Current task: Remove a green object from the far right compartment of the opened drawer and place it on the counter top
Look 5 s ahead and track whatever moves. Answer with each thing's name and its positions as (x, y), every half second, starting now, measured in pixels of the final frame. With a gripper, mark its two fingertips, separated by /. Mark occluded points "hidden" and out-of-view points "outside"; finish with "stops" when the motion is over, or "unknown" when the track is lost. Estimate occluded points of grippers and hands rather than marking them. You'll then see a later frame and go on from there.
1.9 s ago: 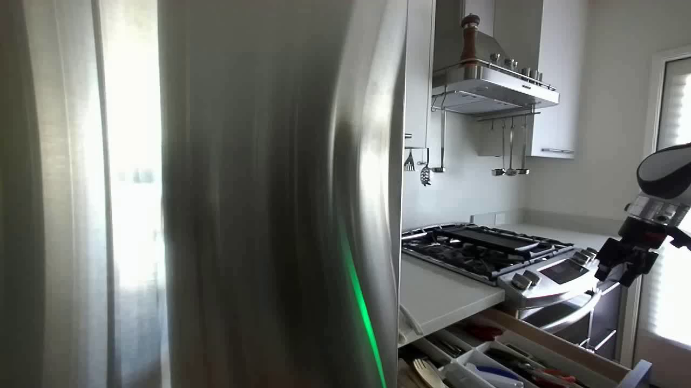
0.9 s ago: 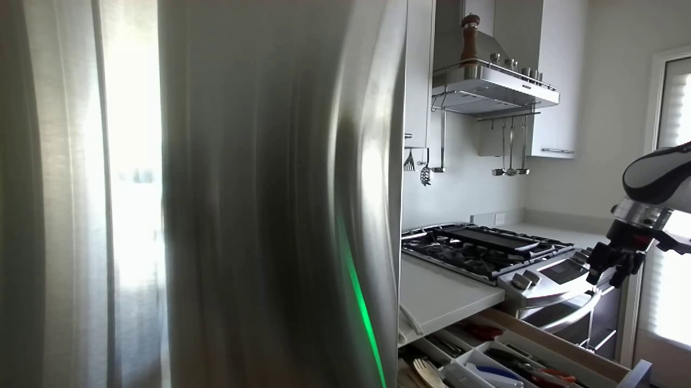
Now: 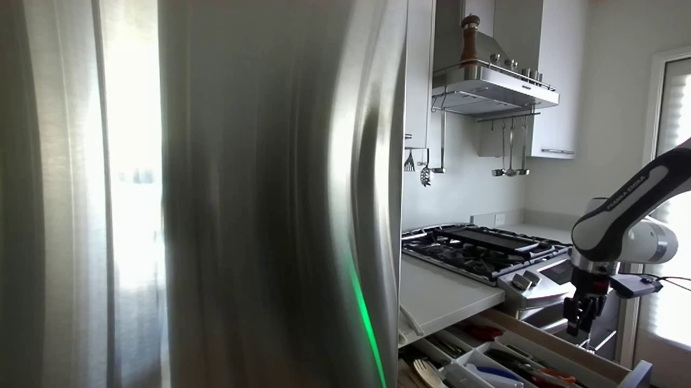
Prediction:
gripper: (584, 329)/(572, 333) (574, 353)/(569, 355) (571, 365)/(563, 366) (568, 363)/(562, 364) (563, 362)/(558, 363) (552, 367)/(549, 368) (544, 367)/(542, 368) (543, 364)/(540, 366) stops

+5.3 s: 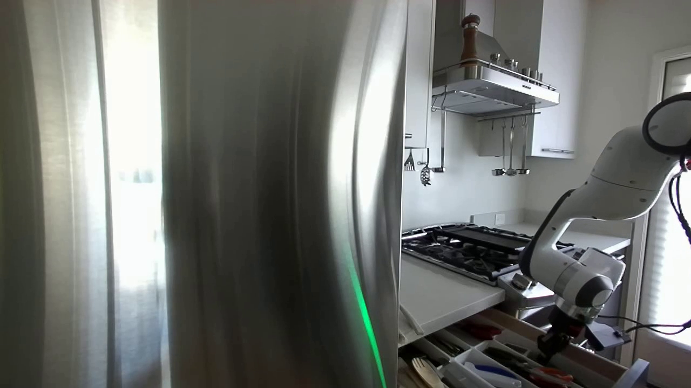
small green utensil: (550, 365) (547, 342) (523, 305) (500, 276) (479, 272) (460, 272) (444, 279) (433, 284) stops
gripper: (542, 361)/(541, 362) (541, 341)/(540, 341) (514, 295)/(513, 295) (500, 272)/(499, 272) (492, 267)/(491, 266) (449, 275)/(448, 274) (429, 279)/(428, 279) (439, 278)/(427, 274) (451, 280)/(431, 275) (475, 280)/(455, 279) (511, 280)/(494, 283)

